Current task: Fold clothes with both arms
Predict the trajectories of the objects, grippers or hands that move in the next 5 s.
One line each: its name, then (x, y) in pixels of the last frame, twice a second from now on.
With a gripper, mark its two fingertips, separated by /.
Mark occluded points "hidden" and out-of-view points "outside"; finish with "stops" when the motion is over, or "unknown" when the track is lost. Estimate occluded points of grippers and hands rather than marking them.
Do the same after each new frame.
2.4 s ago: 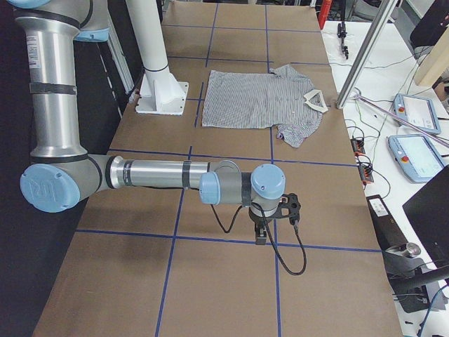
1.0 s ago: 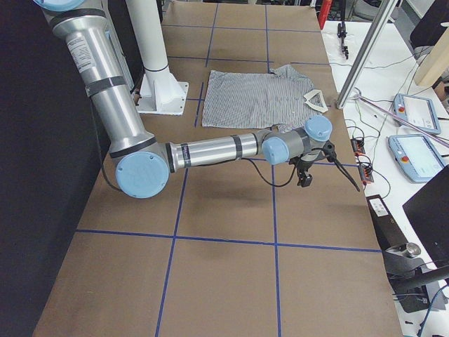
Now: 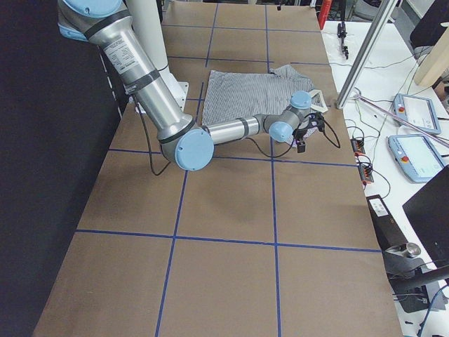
robot's left gripper: (284, 5)/(279, 12) (284, 5)/(279, 11) (284, 5)/(279, 11) (284, 5)/(279, 11) (284, 5)/(279, 11) (284, 5)/(279, 11) (284, 4)/(279, 11) (284, 4)/(279, 10) (286, 6)/(281, 12) (283, 24)/(283, 30) (282, 46)/(283, 53)
robot's right gripper: (295, 137)/(299, 152) (293, 135)/(297, 149) (293, 138)/(297, 151) (293, 141)/(296, 150) (294, 146)/(294, 147) (296, 134)/(296, 134) (293, 113)/(293, 113) (296, 105)/(297, 106) (294, 97)/(297, 107) (281, 90)/(283, 102) (269, 95)/(271, 108)

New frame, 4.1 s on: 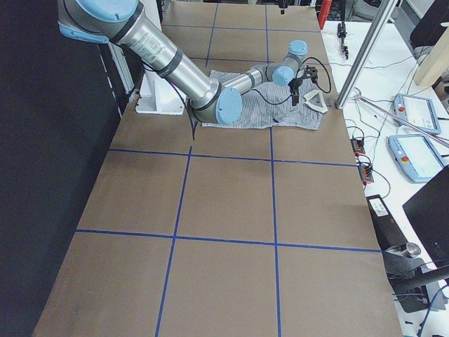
robot's left gripper: (286, 10)/(282, 15) (282, 30)/(282, 37) (283, 50)/(285, 57) (289, 59)/(290, 66) (288, 61)/(289, 69) (288, 63)/(289, 70) (289, 66)/(289, 70) (289, 68)/(289, 69) (289, 68)/(289, 68) (293, 73)/(293, 73) (294, 86)/(294, 86)
robot's right gripper: (291, 94)/(294, 105) (277, 91)/(280, 102) (267, 97)/(269, 110) (265, 97)/(267, 111) (265, 96)/(266, 109) (265, 96)/(266, 109) (265, 97)/(266, 111) stops

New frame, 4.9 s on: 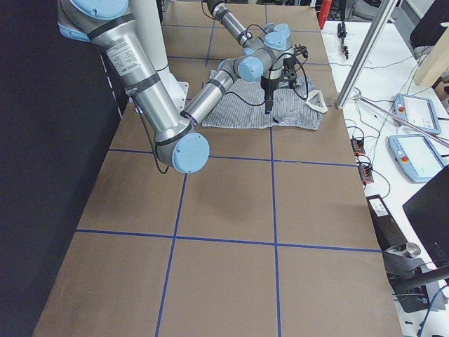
robot's left gripper: (294, 84)/(294, 84) (293, 87)/(294, 89) (286, 75)/(288, 82) (265, 51)/(264, 58) (256, 38)/(253, 44) (256, 37)/(253, 43) (256, 36)/(253, 42) (256, 36)/(253, 41) (256, 36)/(254, 41) (250, 40)/(250, 46) (226, 59)/(229, 65)
robot's right gripper: (266, 100)/(267, 113) (266, 101)/(267, 115) (263, 99)/(263, 113) (243, 102)/(240, 115) (219, 107)/(214, 119) (209, 114)/(205, 126) (207, 117)/(203, 128) (206, 121)/(204, 126) (206, 123)/(206, 123) (206, 116)/(206, 117) (210, 111)/(210, 111)

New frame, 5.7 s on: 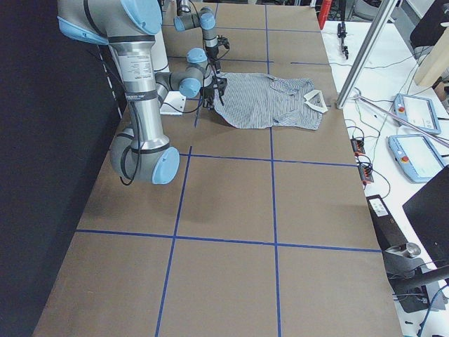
striped polo shirt: (264, 101) (264, 101) (264, 101) (263, 101) (262, 100) (249, 99) (246, 100) (252, 101) (258, 103) (261, 103) (263, 103)
robot's left gripper: (213, 66)/(218, 74) (211, 68)/(215, 75) (211, 70)/(214, 76) (212, 74)/(212, 74) (211, 69)/(211, 69) (198, 63)/(198, 63) (188, 57)/(188, 58) (207, 54)/(207, 54) (234, 55)/(234, 55) (257, 59)/(257, 59) (273, 66)/(273, 67)
robot's right gripper: (213, 109)/(212, 109) (213, 109)/(213, 109) (213, 109)/(213, 110) (213, 110)/(213, 110) (210, 109)/(210, 110) (193, 107)/(193, 107) (186, 103)/(186, 104) (217, 100)/(217, 101) (251, 104)/(250, 105) (275, 112)/(275, 112) (289, 120)/(289, 120)

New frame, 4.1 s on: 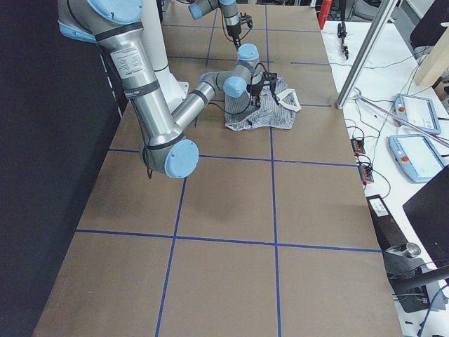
robot's left gripper: (240, 55)/(240, 55) (263, 61)/(263, 62) (274, 68)/(274, 68) (277, 70)/(277, 70) (277, 69)/(279, 71) (278, 60)/(283, 67) (275, 53)/(280, 59) (273, 50)/(278, 56) stops
robot's right gripper: (259, 106)/(259, 107) (280, 114)/(280, 114) (290, 121)/(290, 122) (292, 120)/(292, 120) (291, 120)/(291, 122) (285, 118)/(284, 131) (261, 118)/(259, 132) (245, 118)/(242, 131) (243, 121)/(241, 132) (242, 127)/(241, 128) (232, 127)/(232, 128)

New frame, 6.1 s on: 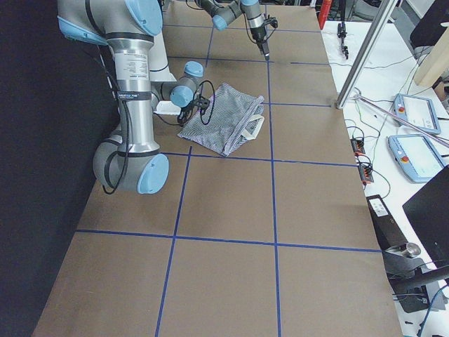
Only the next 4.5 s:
striped polo shirt: (224, 120) (224, 120) (224, 120) (224, 120) (224, 120) (227, 117) (233, 110) (239, 104) (247, 103) (254, 102)
robot's left gripper: (262, 56)/(266, 62) (235, 73)/(241, 79) (222, 80)/(229, 87) (221, 82)/(227, 88) (223, 84)/(227, 88) (225, 86)/(226, 86) (241, 79)/(241, 79) (267, 72)/(268, 72) (287, 80)/(288, 80) (294, 82)/(295, 83)
robot's right gripper: (185, 121)/(182, 125) (218, 99)/(213, 112) (233, 93)/(229, 108) (234, 92)/(230, 107) (234, 92)/(230, 107) (234, 93)/(230, 108) (234, 95)/(231, 109) stops

